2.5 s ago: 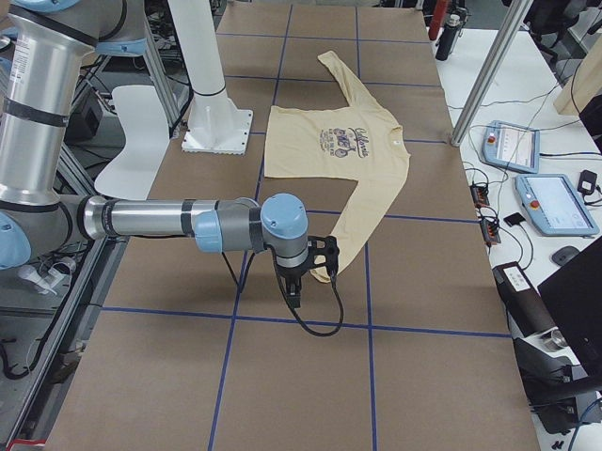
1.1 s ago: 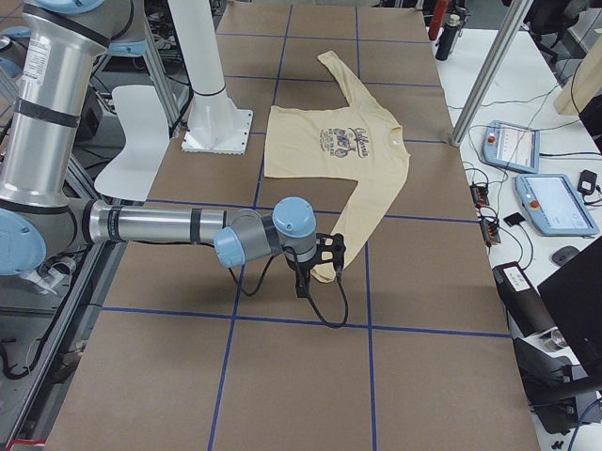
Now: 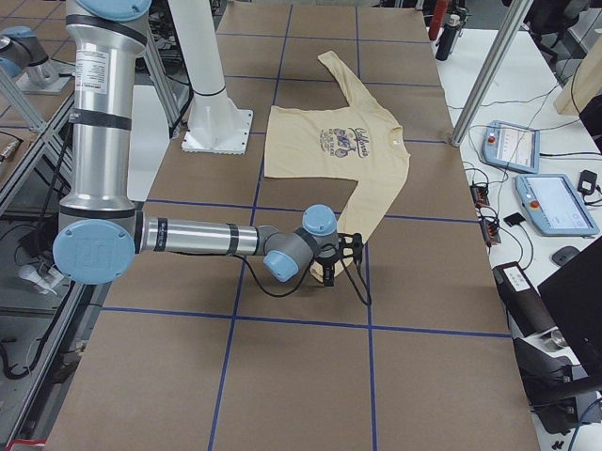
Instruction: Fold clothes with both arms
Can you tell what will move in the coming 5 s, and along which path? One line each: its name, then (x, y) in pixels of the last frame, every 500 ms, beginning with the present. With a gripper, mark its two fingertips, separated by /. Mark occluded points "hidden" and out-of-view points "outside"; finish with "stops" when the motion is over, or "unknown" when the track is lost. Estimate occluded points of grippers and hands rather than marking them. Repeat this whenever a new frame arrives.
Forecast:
pale yellow long-sleeve shirt: (348, 153) (348, 153) (348, 153) (348, 152) (348, 151) (348, 147) (347, 139) (345, 137) stops
robot's right gripper: (332, 259)/(331, 282) (329, 266)/(329, 285) (329, 272)/(329, 280) (334, 258)/(333, 258) (356, 199)/(356, 200) (379, 134)/(379, 134) (385, 88)/(385, 88) (383, 76)/(382, 76) (383, 63)/(377, 71) (384, 55)/(373, 69) (369, 81)/(361, 96)

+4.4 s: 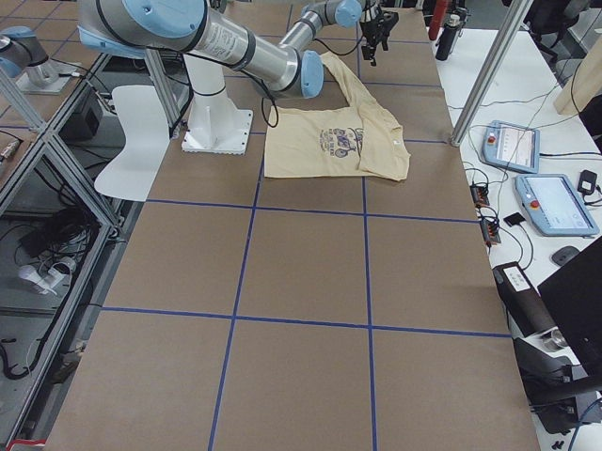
robot's left gripper: outside outside (335, 6)/(325, 12) (332, 18)/(323, 26) (327, 36)/(319, 44) (323, 47)/(317, 55) (323, 51)/(317, 59) (324, 54)/(318, 61) stops
robot's right gripper: (385, 52)/(375, 66) (373, 71)/(363, 85) (361, 111)/(356, 129) (350, 155)/(352, 176) (337, 192)/(341, 217) stops

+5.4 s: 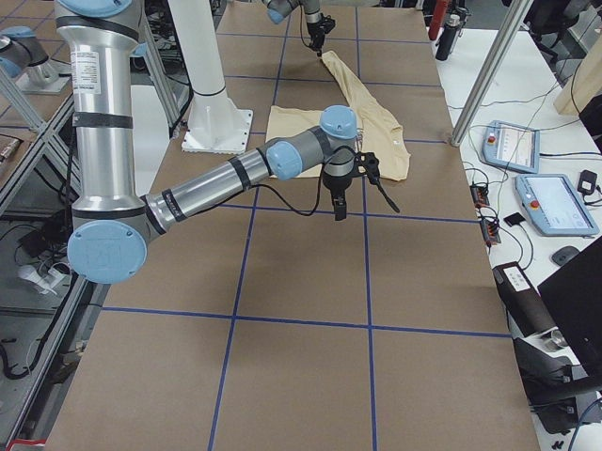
robot's left gripper: (321, 56)/(321, 56) (324, 48)/(324, 48) (341, 51)/(341, 51) (361, 65)/(361, 65) (367, 97)/(367, 97) (363, 127)/(363, 127) (357, 134)/(359, 142) (345, 117)/(345, 126) (315, 95)/(310, 103) (297, 88)/(292, 95) (286, 93)/(284, 100)
robot's right gripper: (334, 194)/(339, 219) (334, 194)/(339, 219) (335, 195)/(339, 219) (335, 195)/(339, 220) (335, 194)/(339, 219) (335, 194)/(339, 219) (337, 191)/(340, 216) (334, 169)/(333, 193) (312, 153)/(307, 174) (290, 150)/(284, 169) (287, 152)/(281, 172)

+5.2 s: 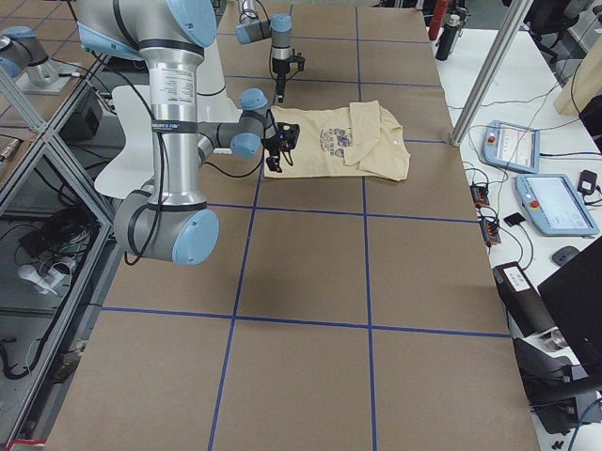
robot's left gripper: (283, 96)/(282, 103) (278, 102)/(277, 107) (273, 104)/(272, 109) (272, 106)/(271, 110) (272, 106)/(270, 110) (272, 108)/(271, 111) (272, 109)/(272, 109) (274, 105)/(274, 105) stops
robot's right gripper: (287, 153)/(281, 172) (287, 153)/(281, 172) (287, 153)/(281, 172) (287, 152)/(281, 171) (287, 152)/(281, 171) (287, 152)/(281, 171) (287, 152)/(281, 171) (287, 153)/(281, 172) (286, 162)/(279, 179) (283, 171)/(279, 182) (274, 168)/(270, 177)

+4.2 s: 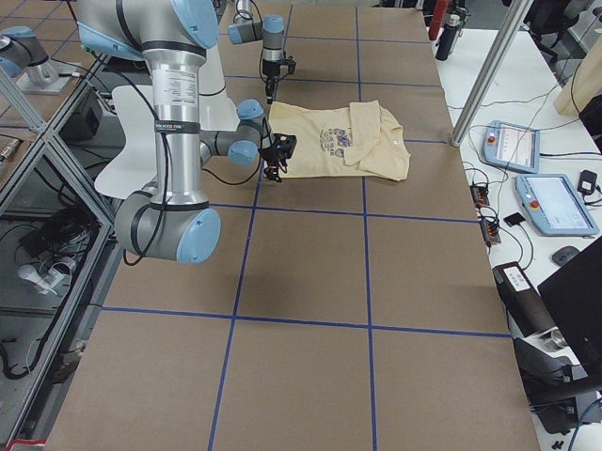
pale yellow long-sleeve shirt: (341, 142) (341, 142) (341, 142) (341, 142) (341, 142) (341, 142) (341, 141) (331, 137) (320, 134) (319, 133) (326, 134)
robot's left gripper: (271, 104)/(271, 104) (270, 105)/(270, 105) (269, 105)/(269, 105) (269, 105)/(269, 105) (269, 105)/(269, 105) (268, 103)/(268, 103) (268, 102)/(268, 102) (260, 87)/(260, 87) (255, 51)/(254, 51) (295, 71)/(295, 71) (328, 65)/(328, 65)
robot's right gripper: (286, 166)/(280, 182) (279, 170)/(275, 179) (272, 168)/(267, 177) (271, 170)/(267, 178) (271, 171)/(267, 179) (271, 172)/(268, 178) (270, 169)/(270, 169) (269, 132)/(269, 132) (261, 101)/(261, 101) (283, 117)/(283, 117) (314, 120)/(314, 121)

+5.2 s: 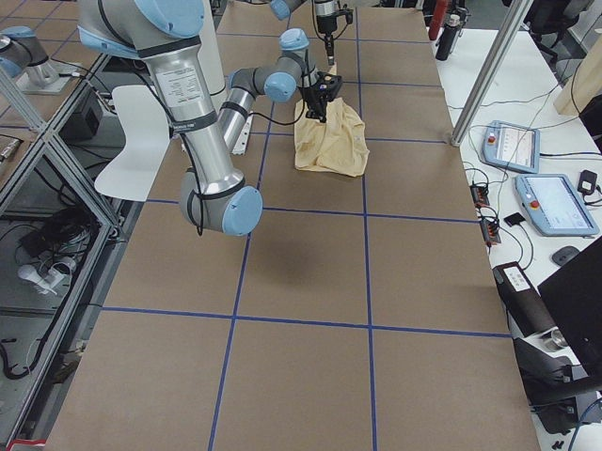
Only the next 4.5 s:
robot's left gripper: (333, 65)/(333, 65) (353, 84)/(353, 84) (360, 95)/(360, 95) (355, 89)/(354, 94) (324, 86)/(320, 93) (304, 99)/(301, 106) (304, 105)/(302, 111) (304, 107)/(302, 112) (306, 108)/(306, 108) (314, 103)/(314, 103)
robot's right gripper: (324, 122)/(324, 122) (350, 133)/(350, 133) (365, 152)/(364, 152) (370, 155)/(369, 158) (371, 147)/(365, 162) (371, 145)/(363, 162) (370, 145)/(363, 162) (369, 145)/(362, 162) (368, 145)/(361, 162) (364, 145)/(357, 161)

